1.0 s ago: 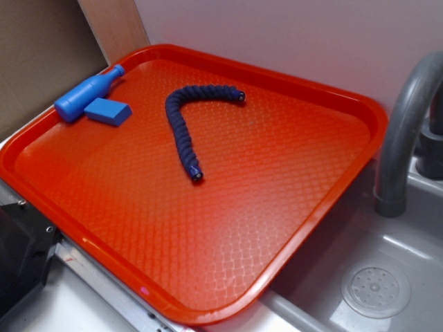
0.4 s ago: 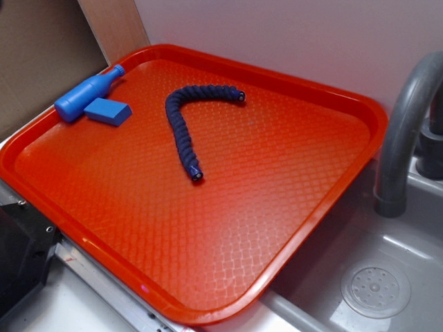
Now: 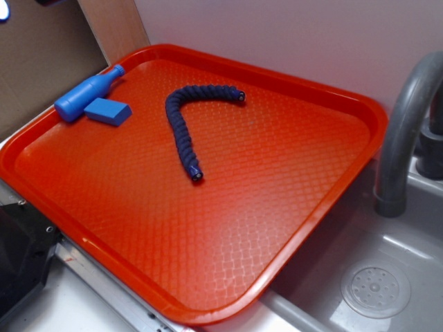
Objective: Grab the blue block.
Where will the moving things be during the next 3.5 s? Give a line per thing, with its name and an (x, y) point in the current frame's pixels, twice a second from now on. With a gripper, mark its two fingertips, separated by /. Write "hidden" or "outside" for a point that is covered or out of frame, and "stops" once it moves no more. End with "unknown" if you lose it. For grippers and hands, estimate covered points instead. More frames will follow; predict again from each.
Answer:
blue block: (108, 111) (108, 111) (108, 111) (108, 111) (111, 109) (117, 105) (101, 87) (58, 41)
robot's right gripper: (8, 13)/outside (60, 68)/(110, 40) (78, 94)/(110, 63) (94, 115)/(126, 89) (105, 120)/(139, 95) (113, 114)/(139, 96) (113, 98)/(145, 85) (79, 28)/(114, 15)

